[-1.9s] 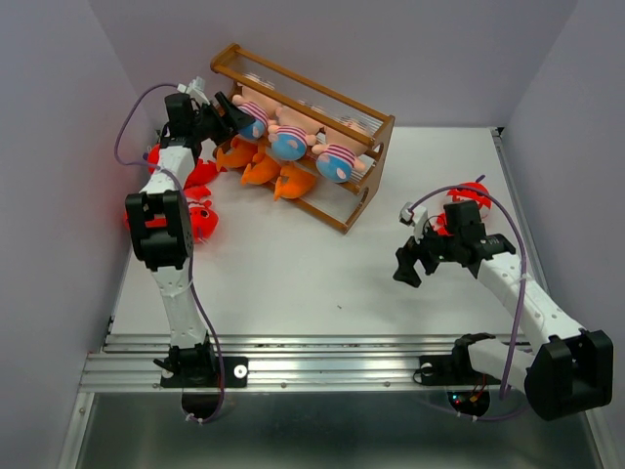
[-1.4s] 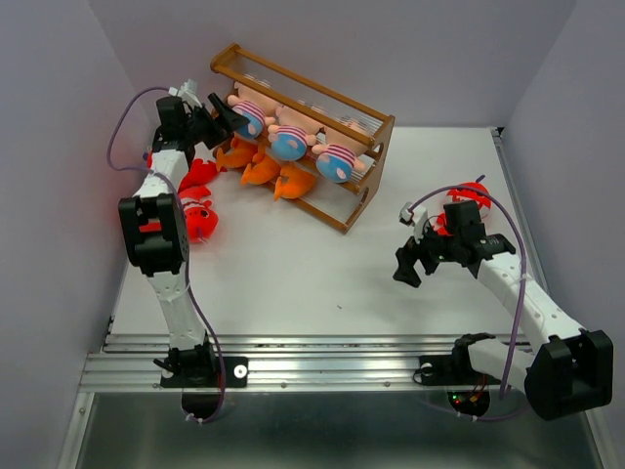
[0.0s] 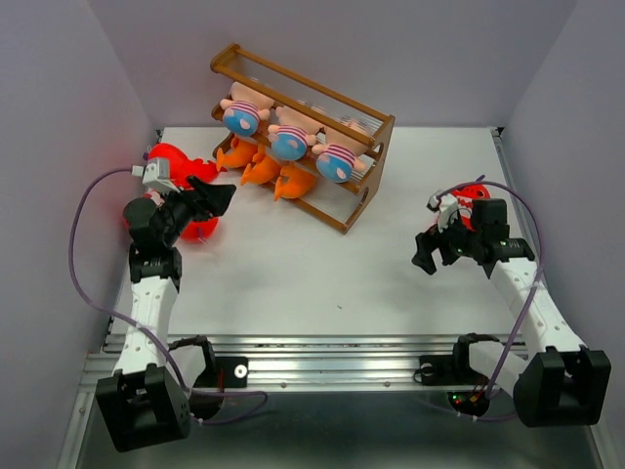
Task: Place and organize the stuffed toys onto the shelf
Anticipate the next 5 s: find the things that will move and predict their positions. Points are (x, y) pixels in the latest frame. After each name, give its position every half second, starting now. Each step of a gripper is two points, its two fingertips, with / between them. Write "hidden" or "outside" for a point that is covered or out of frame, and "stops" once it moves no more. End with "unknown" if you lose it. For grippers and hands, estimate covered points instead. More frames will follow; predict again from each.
red shark plush: (461, 212) (461, 212) (461, 212) (462, 209) (462, 205) (452, 208) (437, 222) (435, 229) (434, 233) stops
robot's left gripper: (211, 189)/(233, 185) (215, 203)/(238, 201) (220, 206)/(244, 206) (221, 207)/(245, 207) (229, 208)/(252, 210) (261, 215)/(282, 227) (289, 225)/(309, 246) (335, 256)/(357, 282) (367, 249)/(393, 277) (409, 249)/(435, 277) (415, 252)/(438, 272)
robot's right gripper: (413, 260)/(435, 241) (426, 228)/(456, 217) (446, 204)/(481, 206) (460, 199)/(490, 204) (474, 201)/(475, 201) (467, 188)/(468, 188) (449, 206)/(450, 206) (446, 213)/(447, 213) (442, 219)/(444, 219) stops

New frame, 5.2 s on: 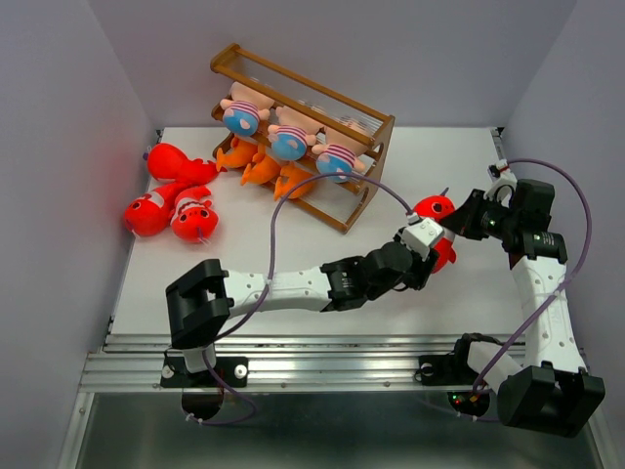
red shark plush: (434, 234) (425, 242) (416, 251) (404, 257) (384, 256) (372, 237) (354, 194) (337, 150) (335, 120) (352, 99) (365, 100)
robot's left gripper: (423, 253)/(436, 263) (429, 257)/(432, 259) (423, 266)/(425, 268) (395, 275)/(397, 277) (370, 274)/(372, 277) (360, 254)/(362, 257) (343, 214)/(346, 217) (328, 175)/(331, 177) (325, 141)/(328, 143) (343, 112)/(346, 114) (351, 118)/(352, 121)
robot's right gripper: (442, 220)/(444, 220) (443, 220)/(444, 220) (436, 219)/(450, 221) (429, 219)/(455, 219) (429, 221)/(455, 218) (418, 239)/(440, 233) (416, 245)/(437, 235) stops

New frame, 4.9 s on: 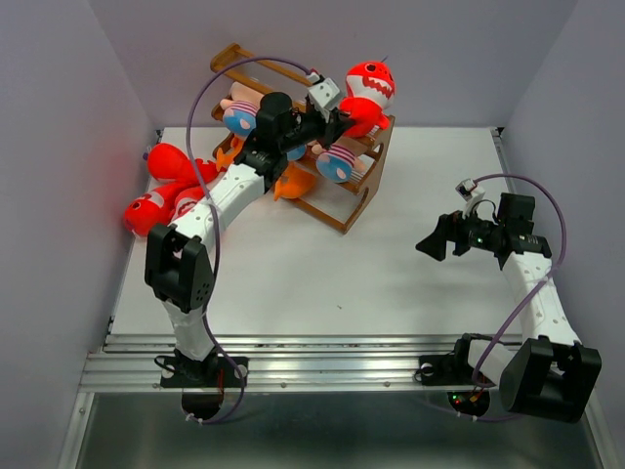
red shark plush: (366, 100) (362, 100) (360, 101) (358, 102) (355, 102) (347, 104) (340, 105) (340, 105) (346, 105) (351, 106) (355, 106)
robot's left gripper: (352, 118)/(354, 120) (346, 121)/(347, 123) (346, 122)/(347, 124) (345, 126)/(347, 128) (336, 115)/(349, 133) (330, 108)/(350, 132) (331, 98)/(350, 120) (336, 99)/(348, 111) (346, 106)/(346, 106) (354, 108)/(354, 108) (362, 106)/(362, 106)

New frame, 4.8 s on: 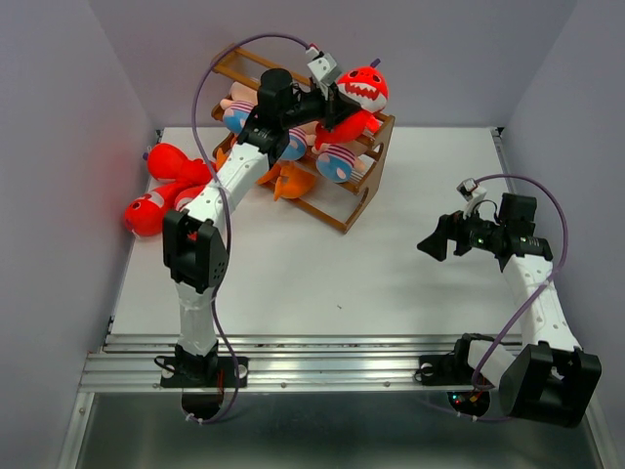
red shark plush: (355, 107) (355, 106) (348, 97) (340, 92) (342, 91) (348, 93) (359, 100) stops
robot's left gripper: (360, 106)/(360, 106) (362, 104)/(362, 104) (344, 94)/(356, 105) (329, 88)/(349, 102) (332, 92)/(339, 96) (342, 98)/(342, 98) (355, 104)/(355, 104) (348, 101)/(358, 109) (344, 99)/(362, 112) (343, 96)/(363, 111) (301, 91)/(326, 104)

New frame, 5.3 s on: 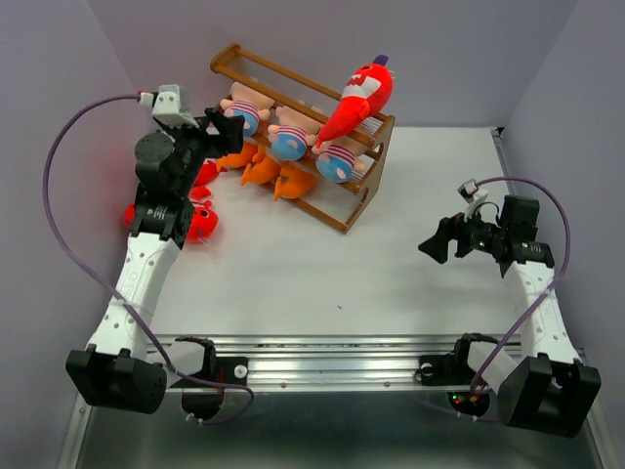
red shark plush: (194, 215) (194, 215) (190, 217) (210, 215) (229, 204) (258, 208) (312, 241) (359, 272) (380, 290) (391, 290) (396, 286)
robot's left gripper: (210, 119)/(243, 118) (185, 213)/(211, 196) (182, 223)/(189, 217) (201, 231)/(201, 231) (220, 228)/(220, 227) (229, 209)/(229, 209) (292, 237)/(292, 237) (326, 273)/(326, 273) (353, 286)/(353, 286) (367, 281)/(367, 281) (379, 277)/(379, 277)
robot's right gripper: (419, 245)/(441, 232) (419, 245)/(441, 231) (419, 245)/(441, 231) (420, 244)/(442, 230) (419, 245)/(441, 230) (418, 247)/(438, 232) (425, 236)/(447, 217) (439, 218)/(461, 192) (422, 257)/(434, 235) (399, 276)/(403, 254) (387, 272)/(388, 262)

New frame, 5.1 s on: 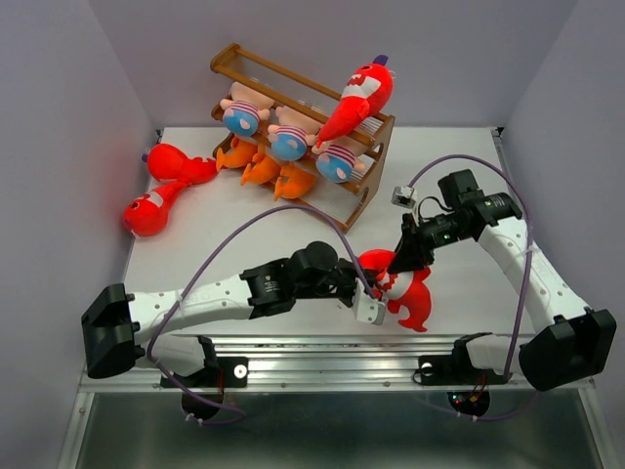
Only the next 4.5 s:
red shark plush: (396, 285) (406, 265) (425, 238) (441, 221) (441, 224) (432, 234) (409, 253) (377, 214) (345, 175) (320, 119)
robot's left gripper: (379, 276)/(379, 276) (367, 237)/(377, 279) (364, 233)/(387, 267) (405, 231)/(429, 259) (418, 240)/(435, 262) (428, 251)/(428, 251) (389, 276)/(389, 276) (350, 276)/(350, 276) (325, 235)/(325, 235) (307, 163)/(307, 163)
robot's right gripper: (387, 270)/(387, 266) (391, 259)/(392, 258) (441, 207)/(442, 207) (455, 209)/(456, 210) (454, 207)/(454, 208) (444, 201)/(463, 217) (437, 198)/(467, 205) (426, 209)/(455, 209) (409, 249)/(433, 238) (415, 245)/(442, 230)

